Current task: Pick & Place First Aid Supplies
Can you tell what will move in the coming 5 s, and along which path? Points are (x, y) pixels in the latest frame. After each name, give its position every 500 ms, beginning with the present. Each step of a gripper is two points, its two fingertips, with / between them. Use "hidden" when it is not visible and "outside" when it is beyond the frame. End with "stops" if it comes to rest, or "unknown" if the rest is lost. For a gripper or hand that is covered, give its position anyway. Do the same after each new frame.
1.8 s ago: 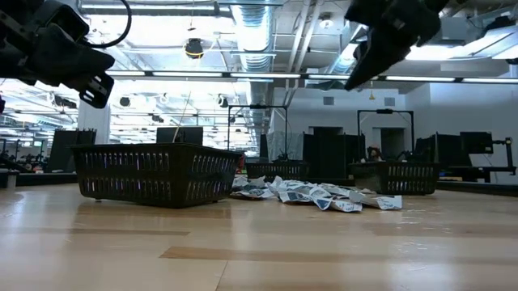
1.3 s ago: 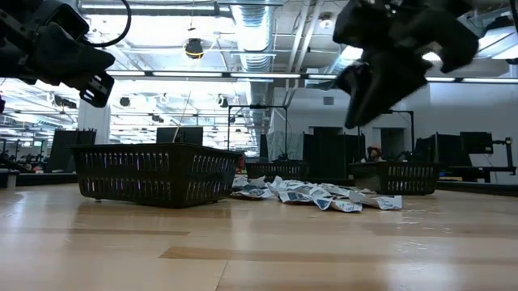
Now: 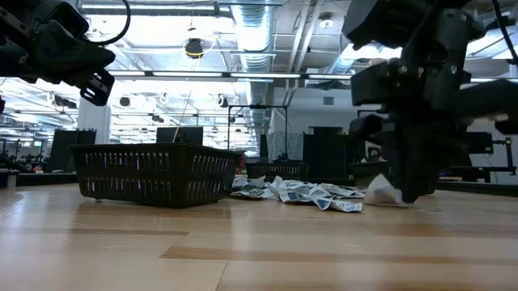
white first aid packet: (385, 192) (355, 126) (375, 141) hidden hidden hidden hidden hidden hidden hidden hidden
small white printed packet: (346, 206) (346, 206) (346, 206) (346, 206) (346, 206) (346, 206) (346, 206) (346, 207) (345, 205) (345, 181) (346, 143)
robot's right gripper: (407, 201)/(406, 201) (369, 133)/(369, 133) (386, 139)/(386, 139) (382, 142)/(382, 140) (335, 111)/(334, 112) (326, 92)/(322, 97) (342, 156)/(332, 157) (351, 209)/(337, 205) (365, 227)/(355, 224) (364, 211)/(363, 211) (331, 121)/(331, 121)

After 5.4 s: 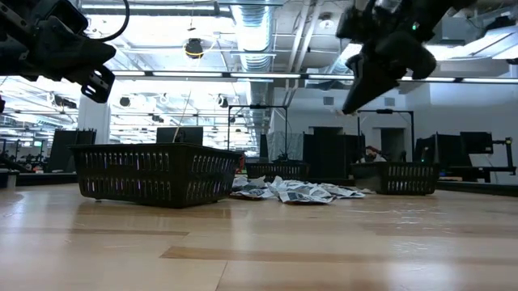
small white printed packet: (346, 112) (381, 136) (385, 140) (385, 141) hidden hidden hidden hidden hidden hidden hidden
white and blue packet: (303, 197) (303, 197) (303, 197) (303, 197) (303, 197) (303, 197) (303, 197) (303, 197) (299, 197) (298, 176) (283, 119)
robot's right gripper: (344, 114)/(344, 114) (375, 138)/(375, 138) (378, 142)/(378, 142) (379, 142)/(379, 142) (373, 142)/(376, 140) (316, 110)/(314, 112) (332, 185)/(323, 182) (327, 195)/(317, 192) (324, 211)/(318, 209) (326, 199)/(325, 199) (296, 109)/(296, 109)

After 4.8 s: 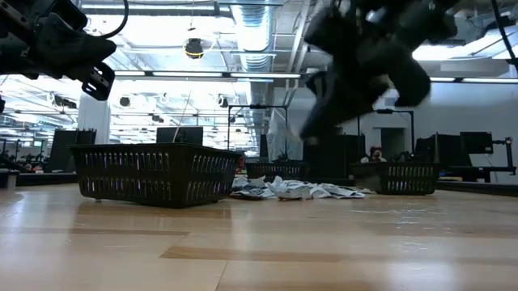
white and blue packet: (290, 133) (274, 99) (221, 101) (212, 96) hidden hidden hidden hidden hidden hidden hidden
robot's right gripper: (302, 135)/(302, 135) (285, 102)/(285, 102) (238, 106)/(238, 106) (218, 97)/(218, 97) (220, 95)/(216, 95) (240, 113)/(232, 113) (301, 150)/(293, 151) (296, 154)/(289, 155) (296, 179)/(289, 179) (297, 201)/(289, 201) (300, 204)/(299, 204)

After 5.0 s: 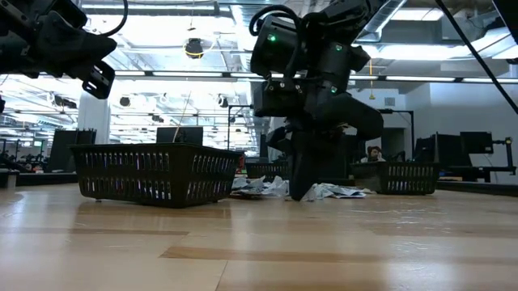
white and blue packet: (303, 193) (286, 157) (252, 122) (237, 113) (227, 110) (218, 106) hidden hidden hidden hidden hidden
robot's left gripper: (114, 45)/(113, 45) (114, 44)/(114, 44) (114, 44)/(114, 43) (114, 43)/(114, 42) (125, 51)/(125, 50) (130, 54)/(130, 53) stops
robot's right gripper: (300, 204)/(299, 204) (279, 156)/(279, 156) (244, 121)/(244, 121) (225, 101)/(225, 101) (224, 109)/(224, 109) (215, 98)/(215, 98) (208, 88)/(203, 86) (219, 101)/(218, 98) (252, 131)/(250, 130) (254, 150)/(251, 149) (261, 162)/(258, 162)

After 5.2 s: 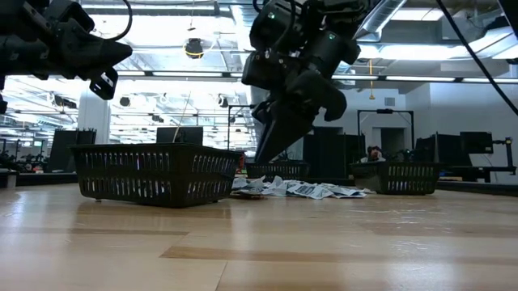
white and blue packet: (249, 192) (249, 192) (249, 192) (249, 192) (252, 193) (256, 195) stops
robot's right gripper: (260, 160)/(257, 160) (257, 170)/(253, 169) (260, 176)/(256, 175) (261, 176)/(258, 175) (257, 191)/(254, 190) (261, 193)/(261, 193) (258, 153)/(258, 153) (258, 172)/(254, 170) (260, 192)/(255, 190) (263, 193)/(263, 193) (263, 186)/(261, 185)

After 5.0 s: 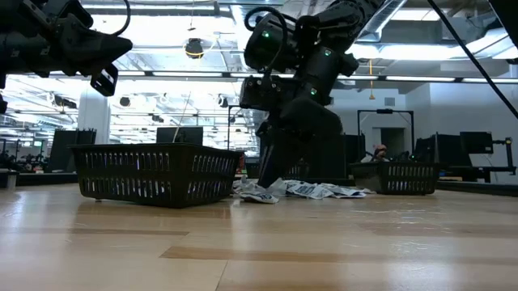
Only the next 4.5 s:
white and blue packet: (255, 188) (257, 188) (256, 188) (255, 186) (248, 177) (236, 161) hidden hidden hidden hidden
robot's right gripper: (263, 186)/(261, 185) (266, 179)/(260, 178) (271, 192)/(264, 190) (269, 193)/(269, 193) (264, 179)/(264, 179) (240, 144)/(240, 144) (215, 111)/(215, 111) (199, 93)/(198, 92) (223, 111)/(219, 106) (275, 137)/(270, 135)

